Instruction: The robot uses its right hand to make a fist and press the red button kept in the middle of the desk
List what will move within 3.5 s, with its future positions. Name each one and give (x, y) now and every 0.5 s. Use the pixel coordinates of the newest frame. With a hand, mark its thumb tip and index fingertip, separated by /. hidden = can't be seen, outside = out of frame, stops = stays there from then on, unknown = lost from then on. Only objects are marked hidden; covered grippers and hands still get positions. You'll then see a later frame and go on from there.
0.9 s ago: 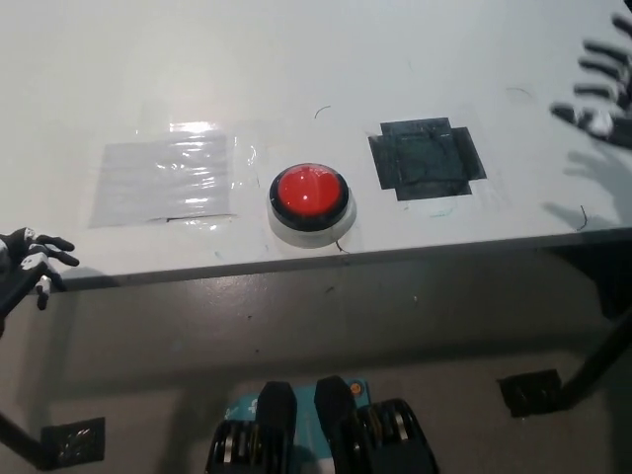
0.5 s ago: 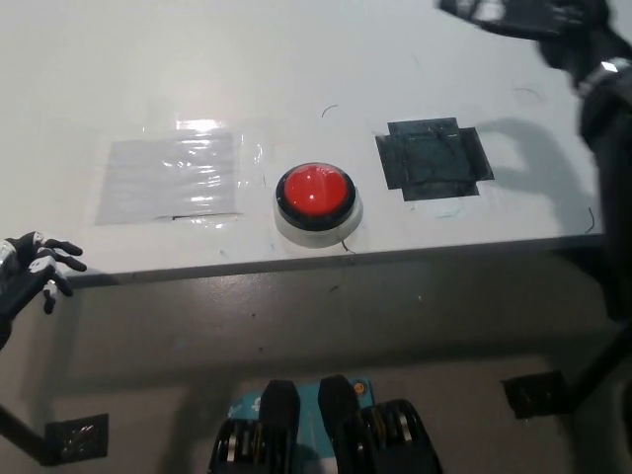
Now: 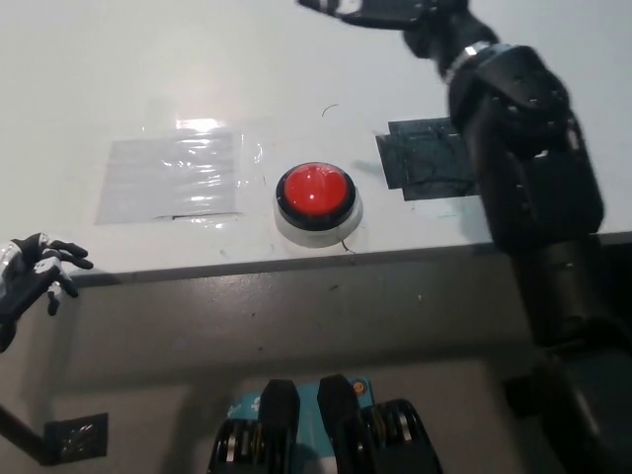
left robot hand: (76, 295)/(92, 267) (77, 291)/(95, 263) (78, 291)/(96, 265) (78, 290)/(96, 263) (77, 283)/(95, 256) (76, 282)/(95, 255) (75, 290)/(95, 262) (74, 293)/(94, 266)
right robot hand: (298, 1)/(336, 0) (218, 70)/(272, 57) (247, 150)/(292, 141) (279, 184)/(310, 174) (279, 188)/(314, 179) (277, 160)/(312, 158) (302, 73)/(338, 73) (345, 10)/(386, 0)

